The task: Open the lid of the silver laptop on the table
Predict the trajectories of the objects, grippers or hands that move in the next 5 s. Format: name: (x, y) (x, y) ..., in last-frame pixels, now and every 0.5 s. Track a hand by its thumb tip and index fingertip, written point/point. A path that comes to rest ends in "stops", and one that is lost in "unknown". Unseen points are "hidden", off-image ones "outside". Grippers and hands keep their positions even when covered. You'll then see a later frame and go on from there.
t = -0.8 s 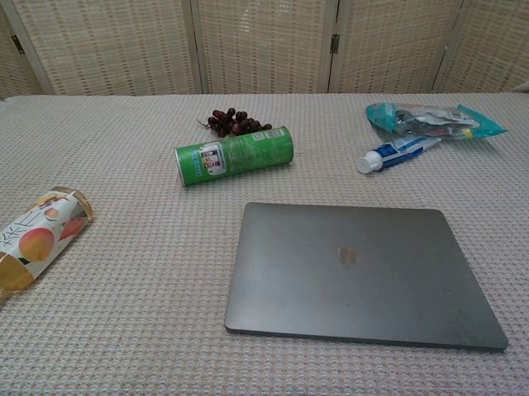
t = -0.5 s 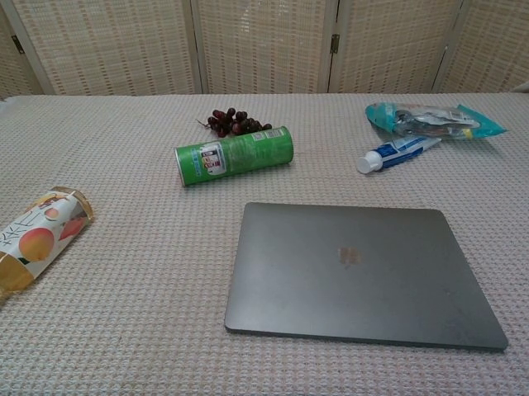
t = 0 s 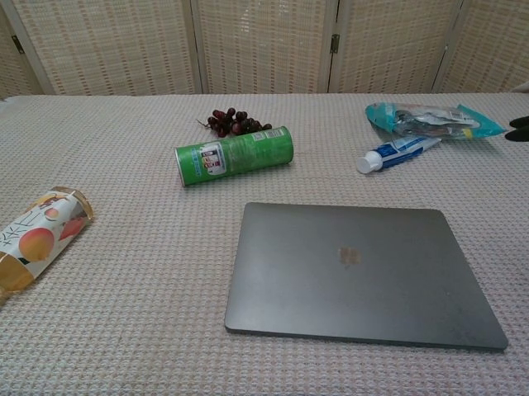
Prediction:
silver laptop: (354, 271) (354, 271) (354, 271) (354, 270) (350, 260) (344, 243) (337, 233) (331, 228) (329, 225) stops
left robot hand: outside outside outside outside outside outside (0, 276)/(43, 198) (65, 278)/(120, 213) (159, 279)/(218, 231) (213, 288)/(268, 251) (229, 293)/(284, 260)
right robot hand: (527, 223)/(505, 137) (445, 310)/(379, 211) (386, 350)/(304, 253) (365, 348)/(285, 257) (356, 329)/(285, 251) (347, 281)/(284, 224) (336, 232)/(276, 184) (328, 207)/(269, 162) (323, 203)/(266, 158) (323, 203)/(266, 158) (327, 207)/(271, 163)

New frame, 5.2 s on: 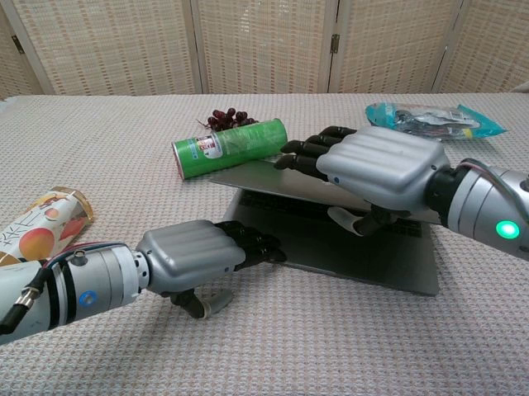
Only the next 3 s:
silver laptop: (328, 221) (328, 221) (335, 191) (337, 171) stops
left robot hand: (231, 293)/(286, 259) (232, 293)/(286, 259) (232, 293)/(287, 260) (231, 295)/(287, 262) (229, 297)/(285, 261) (213, 272)/(267, 232) (155, 196)/(206, 145)
right robot hand: (329, 210)/(274, 166) (338, 214)/(287, 168) (380, 131)/(339, 86) (422, 86)/(392, 43) (441, 72)/(416, 30) (456, 67)/(429, 20) (527, 76)/(500, 26)

